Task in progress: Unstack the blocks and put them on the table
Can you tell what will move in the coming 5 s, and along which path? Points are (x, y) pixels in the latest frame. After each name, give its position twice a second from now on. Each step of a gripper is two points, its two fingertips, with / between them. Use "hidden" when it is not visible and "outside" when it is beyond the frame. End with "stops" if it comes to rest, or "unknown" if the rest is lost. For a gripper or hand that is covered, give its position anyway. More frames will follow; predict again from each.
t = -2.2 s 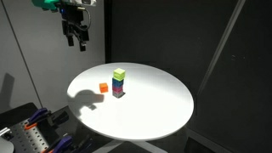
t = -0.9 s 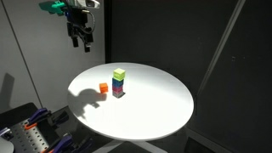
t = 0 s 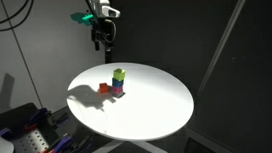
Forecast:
gripper: (107, 56)/(98, 51) (117, 57)/(109, 52) (120, 63)/(112, 58) (120, 69)/(111, 64) (123, 69)/(113, 65) (123, 69)/(113, 65) (124, 69)/(114, 65) (124, 72)/(114, 68) (126, 74)/(116, 70) (124, 76)/(119, 73) (125, 73)/(120, 70)

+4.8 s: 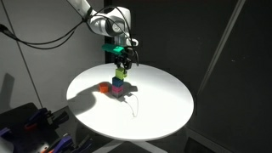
lime green block: (121, 74) (121, 69) (121, 70) (120, 79) (123, 87) (127, 91) (130, 93) (132, 92) stops
gripper: (125, 74)/(120, 72) (125, 70)/(119, 68) (125, 71)/(119, 68) (124, 80)/(119, 77) (127, 88)/(122, 84) (131, 93)/(127, 89) (134, 95)/(129, 91) (136, 93)/(132, 90) stops

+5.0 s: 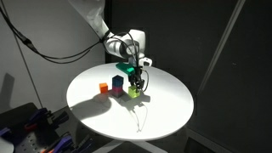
lime green block: (134, 92) (133, 95) (133, 99) stops
gripper: (137, 93)/(133, 89) (136, 95)/(132, 92) (137, 99)/(133, 96) (139, 100)/(132, 93) (140, 96)/(132, 90) (140, 88)/(132, 82) (137, 85)/(128, 79) (132, 83)/(122, 78) (130, 80)/(119, 75) (126, 79)/(117, 74) (126, 80)/(117, 74)

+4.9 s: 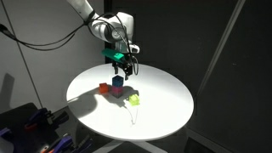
blue block: (118, 81) (118, 81) (118, 81) (118, 81) (118, 81) (118, 81) (119, 82) (120, 83) (120, 84) (120, 90) (120, 96)
gripper: (126, 80)/(117, 74) (126, 80)/(117, 75) (126, 80)/(117, 75) (124, 80)/(115, 75) (125, 81)/(115, 77) (123, 83)/(117, 80) (124, 82)/(118, 79) (125, 82)/(119, 79) (124, 86)/(118, 82) (125, 91)/(118, 88) (125, 97)/(118, 94)

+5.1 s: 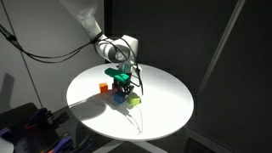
blue block: (120, 97) (119, 101) (118, 102) (118, 102) (118, 103) (118, 103) (118, 106) (119, 108) stops
gripper: (124, 99)/(118, 95) (123, 102)/(117, 98) (122, 104)/(116, 100) (122, 104)/(116, 100) (122, 104)/(116, 100) (123, 105)/(116, 101) (123, 108)/(117, 103) (126, 111)/(116, 103) (125, 111)/(115, 103) (124, 104)/(113, 96) (120, 93)/(108, 87)

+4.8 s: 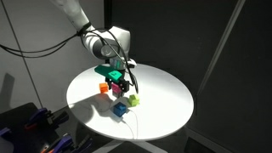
gripper: (122, 97)/(110, 90) (117, 90)/(106, 85) (117, 90)/(107, 84) (116, 93)/(107, 87) (117, 92)/(108, 85) (119, 91)/(110, 85) (119, 91)/(111, 85) (121, 90)/(113, 84) (120, 89)/(116, 86) (120, 90)/(115, 86) (117, 89)/(112, 86)

